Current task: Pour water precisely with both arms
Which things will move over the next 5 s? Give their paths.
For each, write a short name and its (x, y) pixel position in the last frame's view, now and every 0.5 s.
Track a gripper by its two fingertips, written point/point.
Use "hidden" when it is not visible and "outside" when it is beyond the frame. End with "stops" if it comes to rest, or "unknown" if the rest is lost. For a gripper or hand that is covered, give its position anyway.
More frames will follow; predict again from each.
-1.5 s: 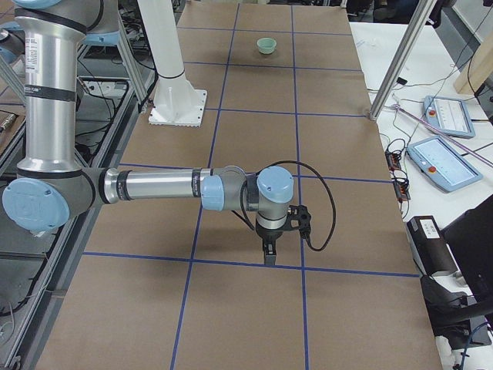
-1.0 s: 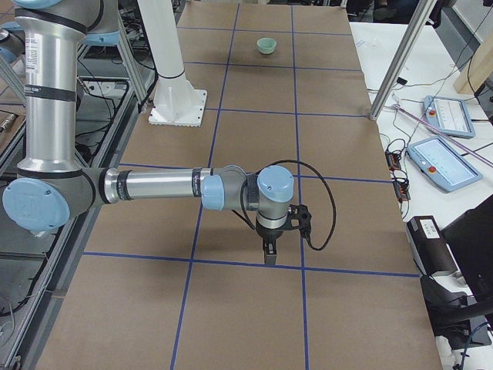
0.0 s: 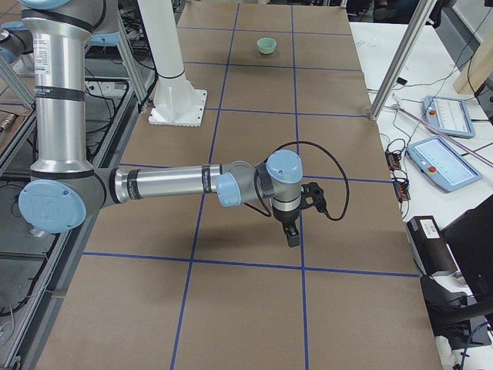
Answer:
light green bowl: (267, 45) (267, 45) (267, 45) (267, 45) (267, 45) (267, 45) (267, 47) (270, 56) (268, 72) (263, 89) (259, 105)
robot's left gripper: outside outside (285, 8)/(279, 14) (276, 27)/(271, 33) (271, 37)/(267, 43) (269, 43)/(268, 45) (269, 44)/(269, 44) (273, 49)/(273, 49) (268, 74)/(268, 74) (266, 94)/(265, 94) (261, 100)/(261, 100)

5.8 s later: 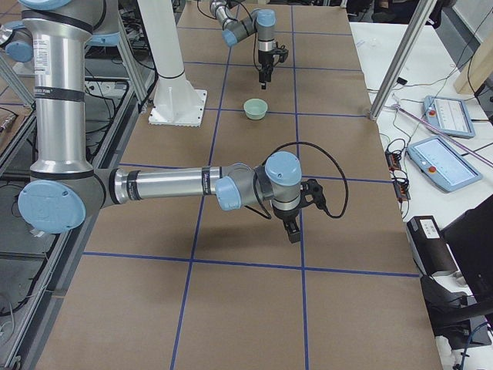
robot's left gripper: (267, 85)/(263, 91) (277, 44)/(270, 52) (290, 9)/(282, 16) outside outside stops
robot's right gripper: (283, 214)/(293, 238) (286, 209)/(293, 233) (287, 182)/(290, 206) (281, 155)/(279, 175) (276, 151)/(270, 167) (271, 164)/(262, 179) (273, 178)/(263, 192) (277, 185)/(266, 199) (280, 193)/(270, 207) (290, 193)/(278, 207) (295, 197)/(283, 211)

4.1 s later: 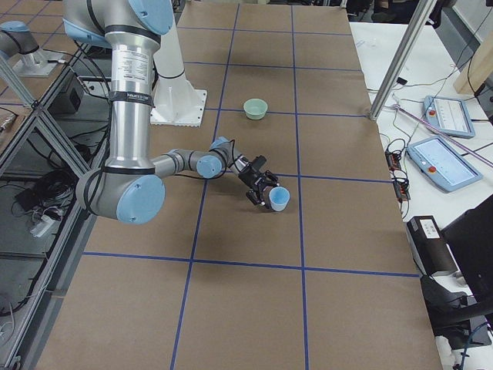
light blue cup: (279, 198) (283, 198) (286, 199) (290, 199) (291, 181) (291, 161) (280, 144) (268, 126) (261, 114) (258, 112) (253, 111)
robot's right gripper: (281, 194)/(271, 208) (291, 193)/(280, 207) (295, 198)/(283, 211) (299, 200)/(290, 210) (303, 184)/(298, 195) (296, 158)/(297, 170) (279, 139)/(286, 148) (263, 118)/(274, 123) (258, 111)/(269, 116) (256, 106)/(267, 111) (250, 105)/(261, 110)

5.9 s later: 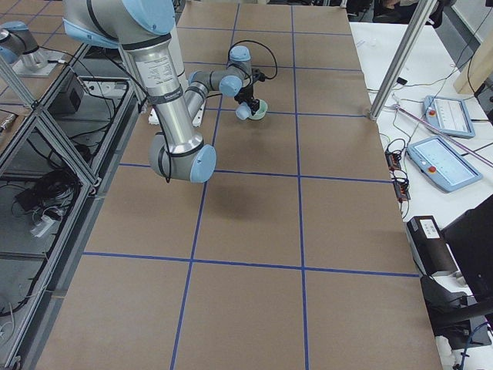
light blue cup: (244, 111) (243, 106) (241, 102) (242, 99) (244, 97) (251, 95) (266, 99) (278, 109) (279, 138) (280, 167) (280, 181)
robot's right gripper: (243, 109)/(253, 115) (241, 103)/(250, 109) (239, 101)/(249, 106) (239, 100)/(249, 106) (242, 98)/(252, 103) (250, 92)/(259, 99) (266, 90)/(273, 98) (284, 102)/(288, 112) (293, 124)/(292, 136) (289, 162)/(286, 174) (286, 185)/(282, 197)

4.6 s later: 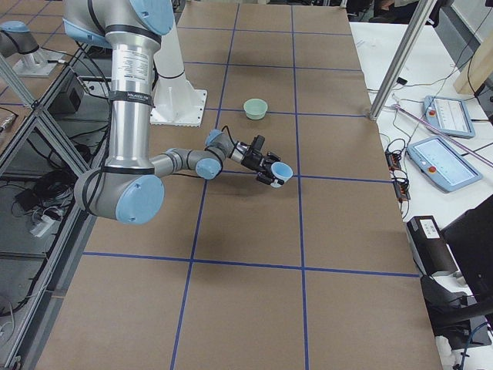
light blue cup: (280, 174) (280, 184) (280, 193) (277, 195) stops
robot's left gripper: outside outside outside outside outside outside/(282, 0) (288, 9)/(282, 13) (282, 38)/(279, 42) (267, 67)/(267, 73) (259, 89)/(260, 98) (254, 97)/(254, 105)
robot's right gripper: (288, 172)/(284, 183) (286, 188)/(282, 199) (287, 186)/(280, 203) (288, 178)/(281, 195) (295, 166)/(289, 182) (314, 166)/(312, 181) (318, 185)/(323, 205) (306, 227)/(316, 252) (284, 253)/(293, 280) (280, 255)/(289, 283) (281, 255)/(289, 282)

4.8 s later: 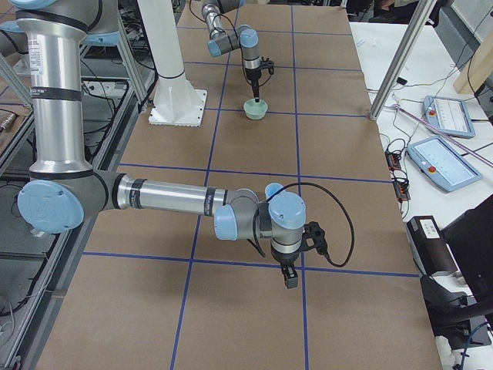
light green bowl: (256, 109) (254, 109) (256, 103) (262, 85) (268, 67) (272, 50) (275, 47) stops
robot's left gripper: (256, 95)/(256, 104) (253, 101)/(253, 104) (253, 101)/(252, 101) (261, 83)/(261, 84) (272, 58)/(272, 58) (274, 45)/(274, 45) (278, 43)/(278, 43) (278, 43)/(278, 43) (282, 40)/(279, 42) (292, 15)/(288, 21) outside

